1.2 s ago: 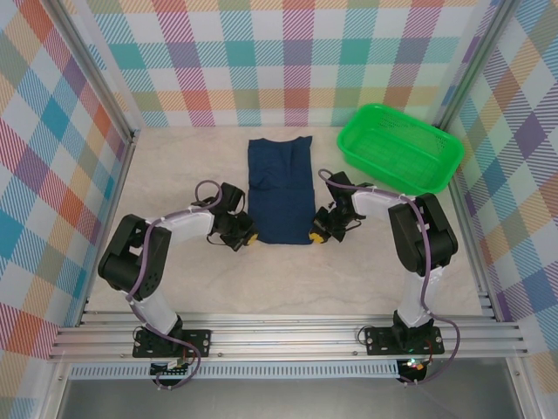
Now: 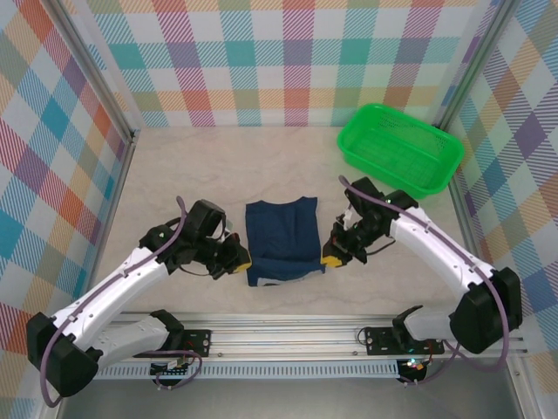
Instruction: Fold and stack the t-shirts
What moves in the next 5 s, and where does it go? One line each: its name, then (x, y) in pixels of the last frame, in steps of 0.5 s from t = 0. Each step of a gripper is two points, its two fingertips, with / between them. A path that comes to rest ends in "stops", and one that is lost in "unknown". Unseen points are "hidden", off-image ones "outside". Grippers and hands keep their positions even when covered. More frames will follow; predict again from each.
navy t-shirt with cartoon print: (283, 244) (284, 236) (284, 228) (281, 221) (281, 219) (279, 214) (255, 199) (241, 196) (240, 194) (228, 190) (216, 186)
robot's left gripper: (249, 263)/(249, 263) (246, 229)/(247, 228) (244, 209)/(244, 209) (233, 195)/(244, 185) (240, 238)/(249, 230) (255, 218)/(255, 218) (215, 192)/(219, 190) (239, 174)/(259, 170) (257, 200)/(277, 204) (261, 201)/(273, 204) (247, 195)/(248, 195)
robot's right gripper: (323, 262)/(323, 262) (318, 224)/(318, 224) (309, 196)/(309, 196) (299, 178)/(309, 186) (318, 209)/(329, 216) (319, 212)/(330, 219) (324, 216)/(335, 223) (328, 220)/(338, 228) stops

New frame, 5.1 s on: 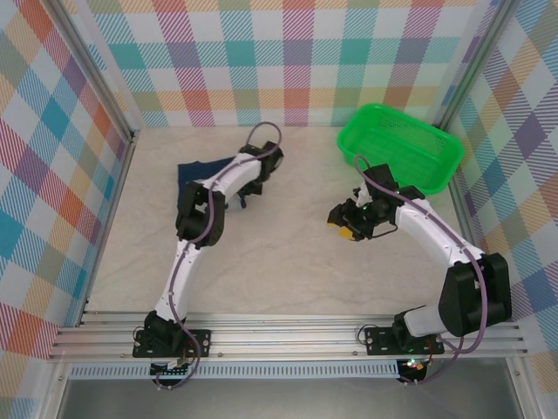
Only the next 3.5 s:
navy t-shirt with cartoon print: (214, 185) (181, 166) (170, 158) stops
robot's left gripper: (235, 189)/(236, 190) (190, 167)/(191, 167) (196, 157)/(197, 157) (196, 157)/(197, 157) (183, 149)/(204, 157) (187, 140)/(217, 130) (162, 214)/(195, 204) (169, 223)/(200, 218)
robot's right gripper: (329, 224)/(339, 232) (334, 236)/(344, 245) (336, 242)/(346, 251) (333, 234)/(343, 243) (333, 231)/(342, 240) (337, 217)/(360, 234) (387, 216)/(420, 227) (372, 224)/(403, 225)

